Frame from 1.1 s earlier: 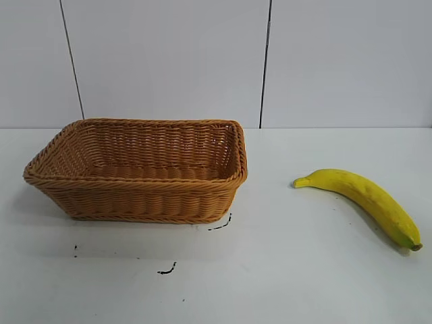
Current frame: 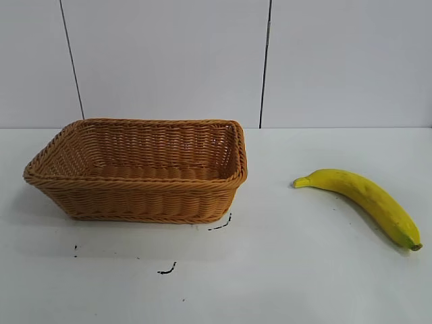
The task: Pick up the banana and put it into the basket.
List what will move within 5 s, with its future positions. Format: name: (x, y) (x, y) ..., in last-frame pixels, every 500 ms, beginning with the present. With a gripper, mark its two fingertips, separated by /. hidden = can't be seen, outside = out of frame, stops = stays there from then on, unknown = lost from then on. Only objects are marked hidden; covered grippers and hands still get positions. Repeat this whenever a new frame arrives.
yellow banana: (366, 198) (366, 198) (366, 198) (366, 198) (366, 198) (365, 198) (372, 161) (365, 93) (267, 63) (183, 91) (148, 136)
black robot gripper: outside outside (375, 143)/(420, 129) (354, 183)/(394, 171) (355, 192)/(389, 180) (355, 201)/(384, 190) (363, 168)/(390, 156) (357, 102)/(385, 90) (261, 73)/(286, 59) (181, 101)/(200, 88) (147, 142)/(161, 130)

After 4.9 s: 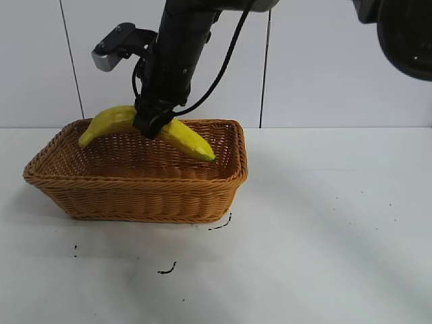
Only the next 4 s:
yellow banana: (148, 130) (148, 156) (160, 171) stops
black robot gripper: (148, 138)/(162, 127) (144, 155)/(158, 141) (160, 110)/(205, 87) (274, 93)/(321, 83) (350, 97)/(404, 95) (360, 93)/(419, 94) outside outside outside

